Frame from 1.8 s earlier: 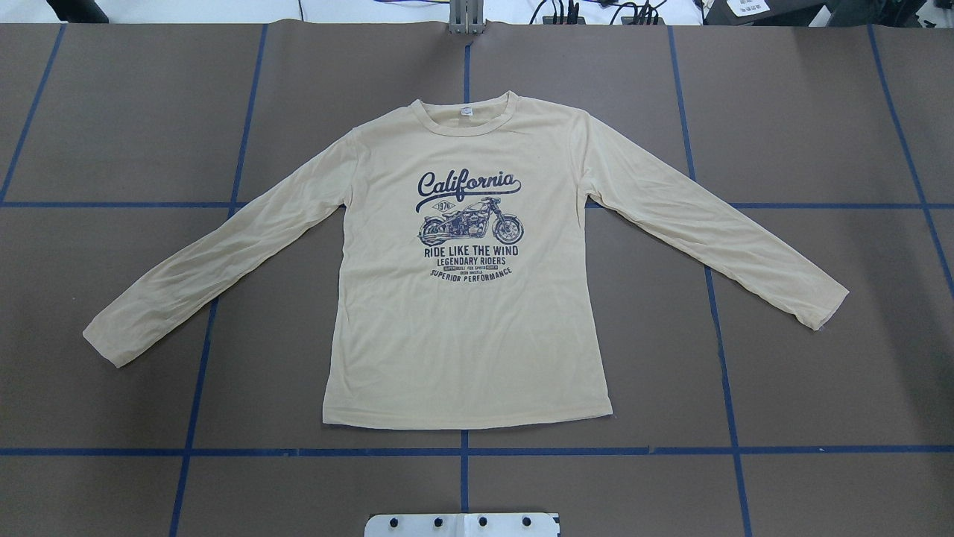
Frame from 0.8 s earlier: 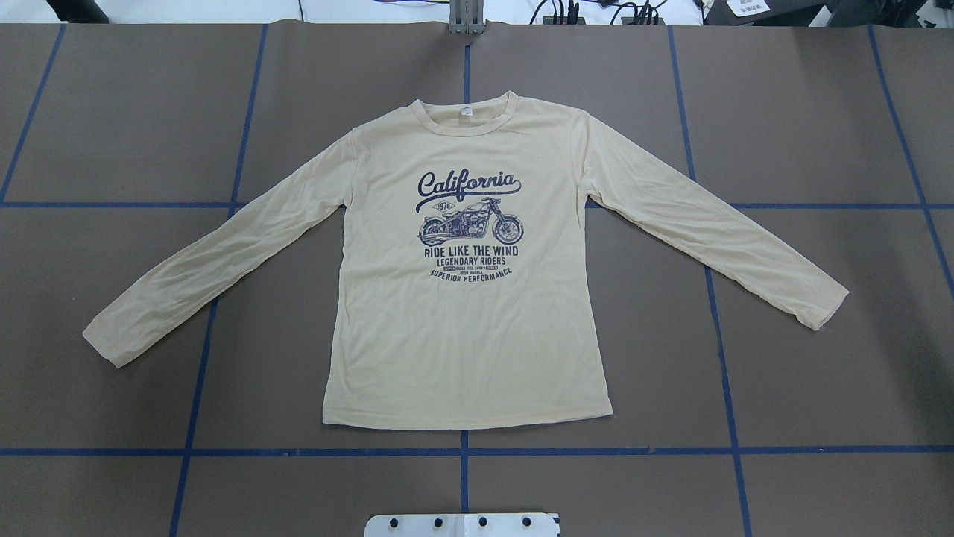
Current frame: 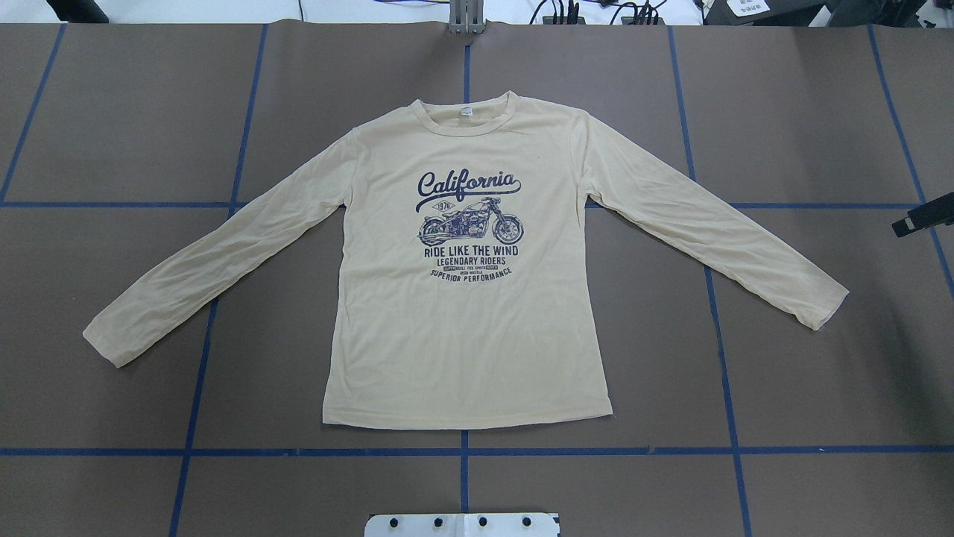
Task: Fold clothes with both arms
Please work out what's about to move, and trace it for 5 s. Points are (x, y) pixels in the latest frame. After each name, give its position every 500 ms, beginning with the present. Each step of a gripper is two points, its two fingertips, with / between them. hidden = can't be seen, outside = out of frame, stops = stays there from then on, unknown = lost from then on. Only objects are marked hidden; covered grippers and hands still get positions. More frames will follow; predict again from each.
robot's right gripper: (897, 232)/(942, 221) (839, 257)/(880, 246) (823, 278)/(863, 265) (821, 297)/(858, 286) (824, 306)/(857, 296) (820, 302)/(843, 294) (819, 294)/(839, 289) (827, 292)/(837, 289) (828, 293)/(847, 288) stops

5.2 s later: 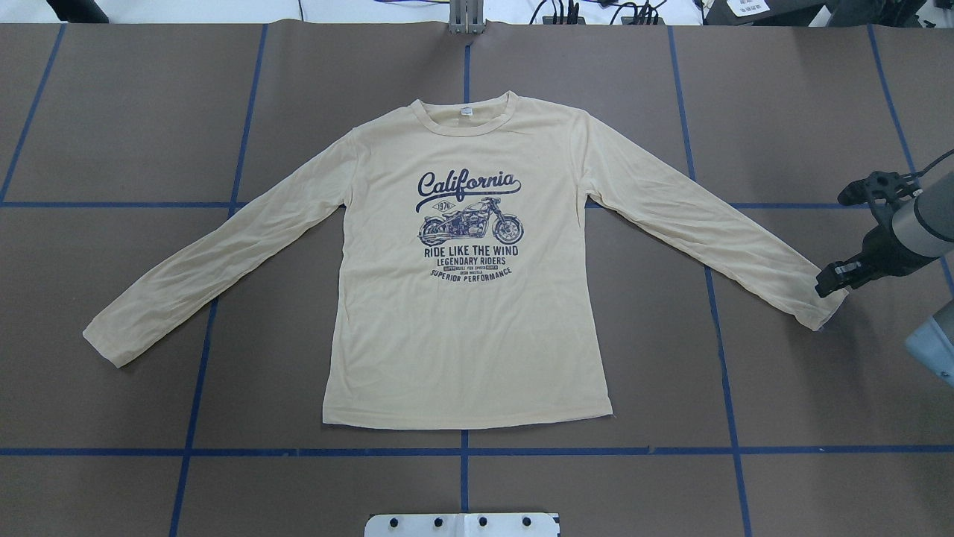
robot's right gripper: (821, 293)/(850, 285) (820, 294)/(853, 285) (817, 293)/(847, 285) (821, 286)/(830, 283) (826, 284)/(829, 284) (816, 285)/(854, 276) (818, 288)/(857, 278) (819, 289)/(854, 281) stops

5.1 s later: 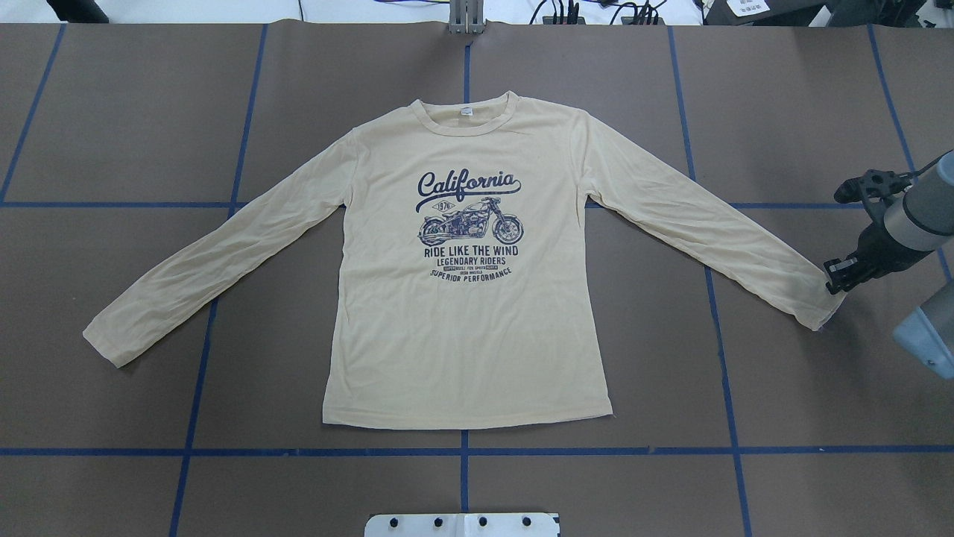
cream long-sleeve shirt: (462, 263) (462, 263) (460, 262) (454, 261) (447, 260) (436, 257) stops
robot's right gripper: (828, 291)/(846, 287) (832, 286)/(832, 286) (811, 275)/(811, 275) (747, 226)/(747, 226) (653, 138)/(653, 138) (538, 48)/(538, 48) (459, 73)/(459, 73) (426, 88)/(427, 88) (392, 79)/(412, 83) (368, 67)/(422, 82) (429, 97)/(488, 109)

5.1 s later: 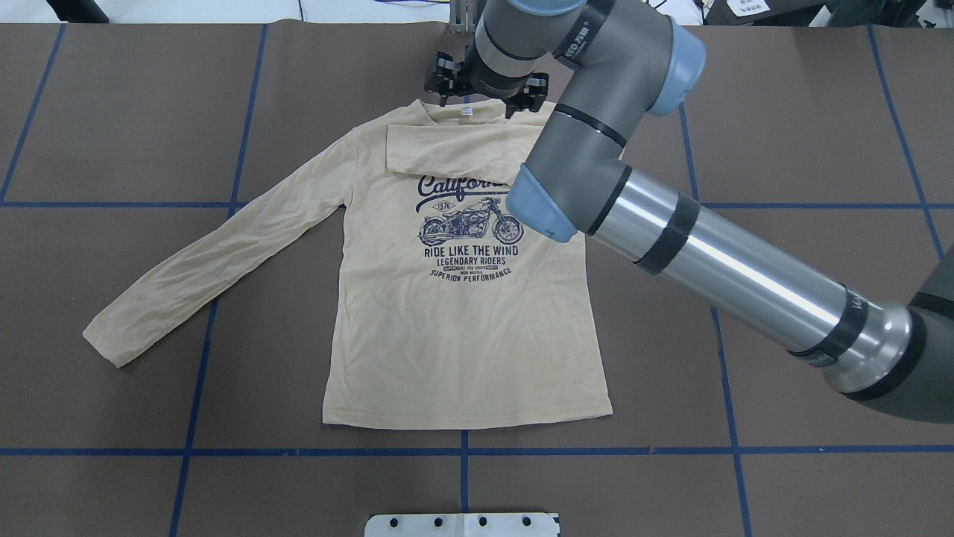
robot's left gripper: outside outside/(41, 216) (50, 287)/(105, 271) (61, 313)/(116, 298) (67, 333)/(122, 320) (72, 344)/(125, 333) (85, 343)/(117, 336) (99, 340)/(108, 338) (104, 339)/(105, 339) (135, 306)/(136, 306) (238, 192)/(239, 192)
robot's right gripper: (446, 102)/(505, 113) (575, 147)/(638, 147) (646, 189)/(709, 184) (653, 200)/(716, 196) (654, 201)/(717, 197) (653, 202)/(717, 198) (653, 202)/(717, 198) (655, 203)/(718, 199) (660, 207)/(723, 203) (684, 221)/(747, 215) (740, 244)/(804, 235)

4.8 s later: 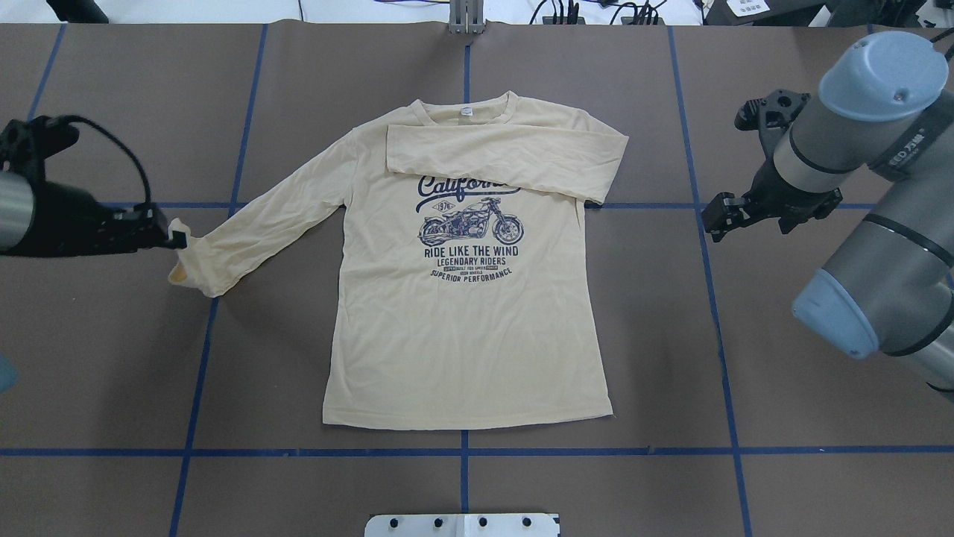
cream long-sleeve shirt: (441, 260) (453, 258) (463, 257) stops
robot's left gripper: (182, 244)/(183, 244) (321, 128)/(322, 127) (441, 76)/(442, 75) (482, 94)/(483, 94) (513, 117)/(514, 116) (536, 177)/(536, 177) (550, 182)/(551, 181) (551, 185)/(587, 162) (508, 191)/(552, 163) (420, 217)/(465, 187) (361, 233)/(411, 204)
robot's right gripper: (715, 236)/(778, 228) (763, 250)/(827, 240) (769, 250)/(833, 241) (768, 251)/(832, 242) (766, 251)/(830, 242) (762, 249)/(826, 241) (758, 247)/(821, 238) (745, 241)/(807, 233) (712, 227)/(772, 226) (645, 264)/(702, 272) (593, 336)/(650, 344)

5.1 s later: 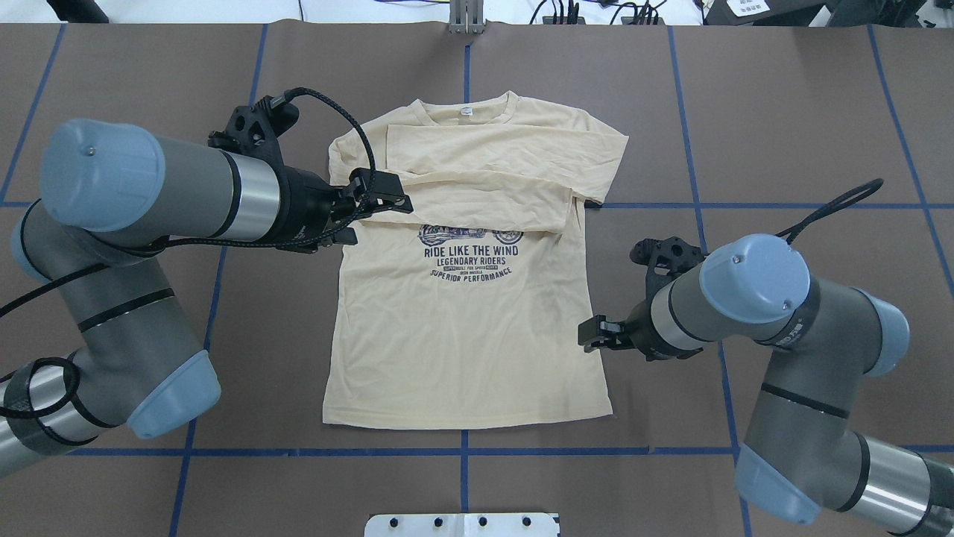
robot's left gripper: (358, 234)/(409, 205) (354, 233)/(405, 204) (354, 233)/(405, 204) (353, 232)/(405, 203) (352, 230)/(404, 201) (352, 230)/(403, 201) (338, 240)/(388, 212) (298, 319)/(349, 296) (286, 391)/(338, 370) (295, 416)/(342, 399) (315, 428)/(360, 413)
robot's right gripper: (589, 345)/(645, 353) (574, 395)/(630, 398) (578, 406)/(630, 408) (584, 409)/(622, 411) (586, 411)/(616, 413) (591, 411)/(598, 411) (583, 407)/(584, 407) (580, 394)/(581, 394) (579, 381)/(580, 381) stops

